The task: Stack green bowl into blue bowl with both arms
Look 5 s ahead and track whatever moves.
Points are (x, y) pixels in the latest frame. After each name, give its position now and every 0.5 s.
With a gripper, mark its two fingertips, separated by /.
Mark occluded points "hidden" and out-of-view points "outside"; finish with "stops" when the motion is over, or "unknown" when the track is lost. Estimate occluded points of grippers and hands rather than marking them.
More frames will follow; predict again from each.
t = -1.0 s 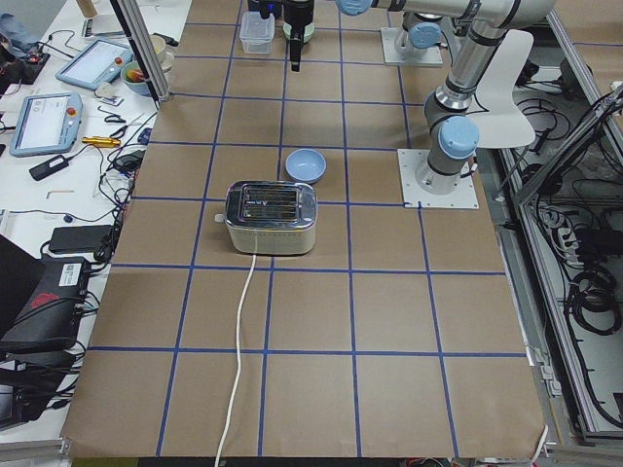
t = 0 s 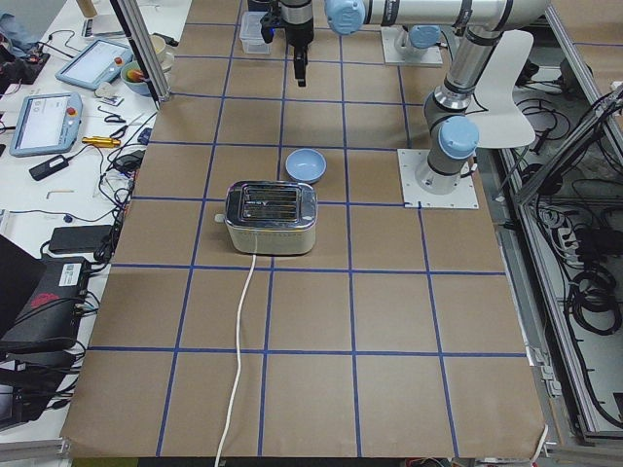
blue bowl: (306, 165) (306, 165) (306, 165) (305, 163) (303, 153) (298, 116) (292, 86) (285, 86) (282, 87) stops
green bowl: (299, 31) (299, 31) (299, 31) (299, 31) (299, 31) hidden hidden hidden hidden hidden (282, 58)
right gripper (near arm): (302, 87)/(302, 81) (308, 121)/(308, 115) (314, 154)/(313, 149) (310, 152)/(309, 148) (304, 141)/(304, 138) (298, 104)/(298, 101) (292, 74)/(292, 71) (287, 75)/(287, 72) stops
left gripper (far arm): outside outside outside outside (293, 25)/(293, 20) (293, 23)/(293, 19) (293, 21)/(293, 18) (291, 17)/(291, 14) (288, 24)/(288, 21) (285, 35)/(285, 33) (282, 47)/(282, 44)

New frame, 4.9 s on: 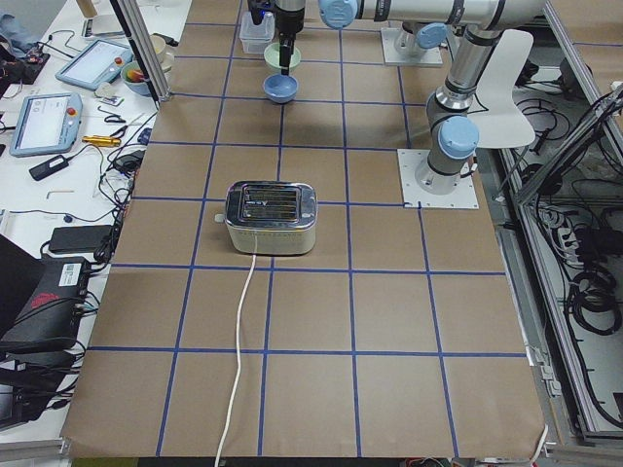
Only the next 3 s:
green bowl: (282, 56) (281, 71) (280, 83) stops
left gripper (far arm): (282, 46)/(282, 43) (282, 60)/(282, 57) (282, 69)/(282, 65) (282, 60)/(282, 55) (283, 51)/(283, 46) (284, 45)/(284, 40) (284, 45)/(284, 40)

